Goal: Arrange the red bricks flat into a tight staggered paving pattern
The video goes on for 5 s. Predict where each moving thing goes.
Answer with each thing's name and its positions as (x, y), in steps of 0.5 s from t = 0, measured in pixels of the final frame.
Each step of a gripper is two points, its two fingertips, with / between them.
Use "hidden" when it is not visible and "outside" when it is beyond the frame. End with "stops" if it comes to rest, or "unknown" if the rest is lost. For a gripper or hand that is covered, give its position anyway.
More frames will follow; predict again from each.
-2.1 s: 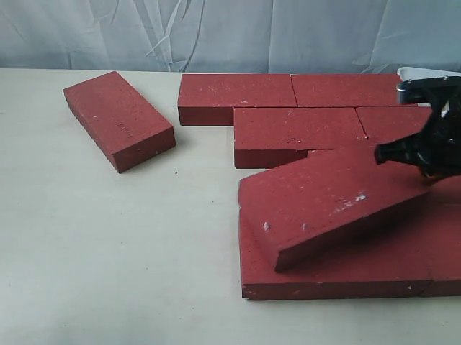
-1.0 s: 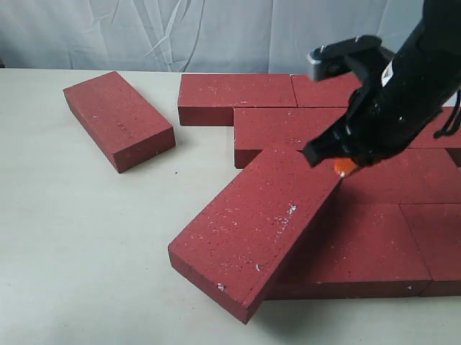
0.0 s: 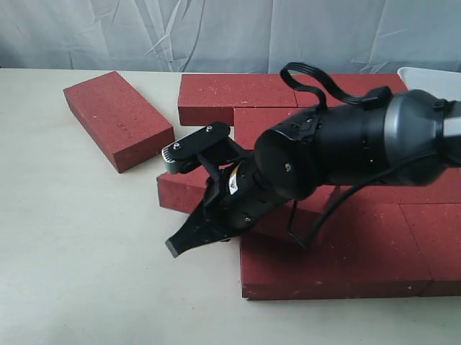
red brick with white scuffs: (249, 198) (250, 199) (252, 189) (251, 183) (248, 178) (245, 172) (245, 172) (245, 172) (239, 172) (233, 173) (230, 174)
robot's right gripper: (204, 232)/(204, 232) (211, 243)/(211, 243) (267, 239)/(267, 239) (299, 225)/(299, 224) (303, 214)/(303, 213) (275, 216)/(276, 216) (273, 193)/(273, 193) (350, 156)/(350, 156) (317, 166)/(317, 166) (304, 169)/(304, 169) (309, 144)/(309, 144)

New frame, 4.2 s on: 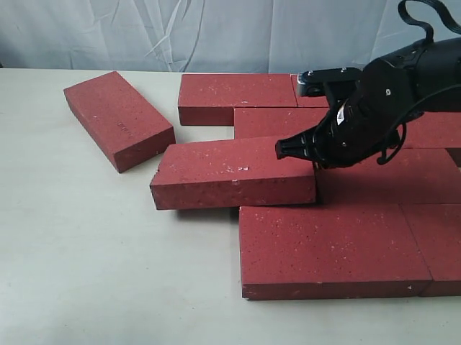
red brick with white scuffs: (235, 172) (232, 173) (229, 174) (225, 175) stops
robot's right gripper: (313, 168)/(313, 168) (303, 167)/(303, 167) (300, 160)/(301, 160) (263, 183)/(264, 183) (260, 212)/(260, 212) (256, 216)/(256, 216) (261, 200)/(261, 200) (262, 207)/(262, 207) (260, 200)/(260, 200) (260, 203)/(260, 203) (298, 162)/(298, 162)

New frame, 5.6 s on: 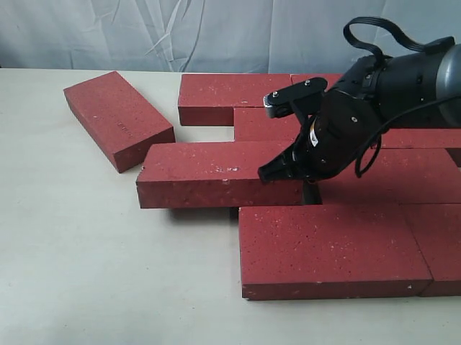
red brick with white scuffs: (222, 173) (188, 177) (154, 180) (148, 181) (149, 182) (151, 183) (157, 188) (163, 192) (166, 194) stops
plain red brick: (119, 121) (111, 117) (104, 113) stops
robot's right gripper: (298, 179)/(299, 179) (282, 182)/(282, 182) (237, 168)/(237, 168) (211, 150)/(211, 149) (176, 167)/(176, 167) (193, 182)/(193, 182) (207, 188)/(207, 188) (201, 188)/(201, 188) (228, 164)/(228, 164) (258, 179)/(258, 179) (246, 198)/(246, 198)

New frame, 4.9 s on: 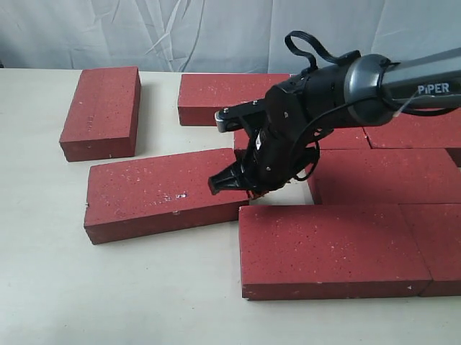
red brick with white scuffs: (166, 194) (164, 194) (164, 194) (163, 190) (164, 188) (164, 188) (164, 188) (176, 187) (201, 186) (218, 185) (221, 185)
robot's right gripper: (250, 195)/(250, 195) (213, 122)/(213, 122) (205, 145)/(205, 145) (213, 149)/(213, 149) (206, 130)/(206, 130) (127, 150)/(127, 150) (53, 166)/(53, 166) (78, 192)/(78, 192) (119, 193)/(119, 193) (136, 189)/(136, 189) (129, 175)/(129, 175)

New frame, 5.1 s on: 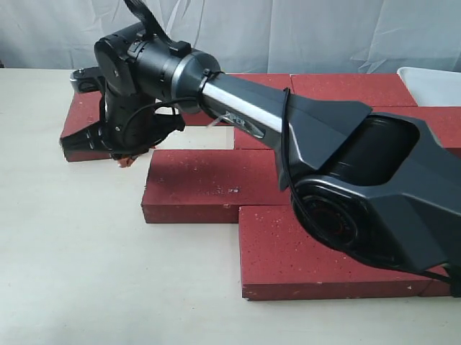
red brick with white scuffs: (221, 185) (221, 185) (227, 184) (233, 184) (238, 185) (242, 185) stops
robot's right gripper: (118, 165)/(118, 165) (122, 173)/(122, 173) (153, 172)/(153, 172) (148, 177)/(148, 177) (158, 182)/(158, 182) (127, 165)/(127, 165) (148, 172)/(148, 172) (305, 153)/(305, 153) (388, 139)/(388, 139) (387, 138)/(387, 138) (387, 134)/(387, 134)

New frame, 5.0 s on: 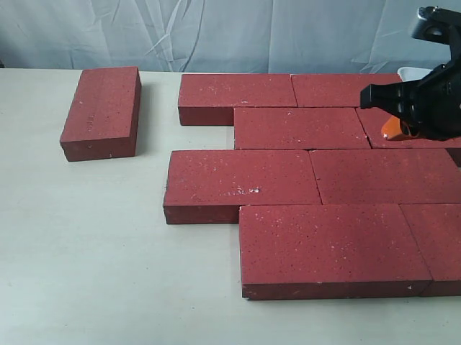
plain red brick: (102, 112) (102, 112) (102, 112) (102, 112) (102, 112) (102, 112) (100, 113) (80, 118) (42, 132) stops
robot's left gripper: outside outside outside outside (17, 67)/(17, 67) (89, 106)/(90, 106) (111, 129)/(111, 129) (63, 141)/(63, 142) (24, 101)/(25, 102) (79, 86)/(80, 86) (93, 108)/(93, 108)

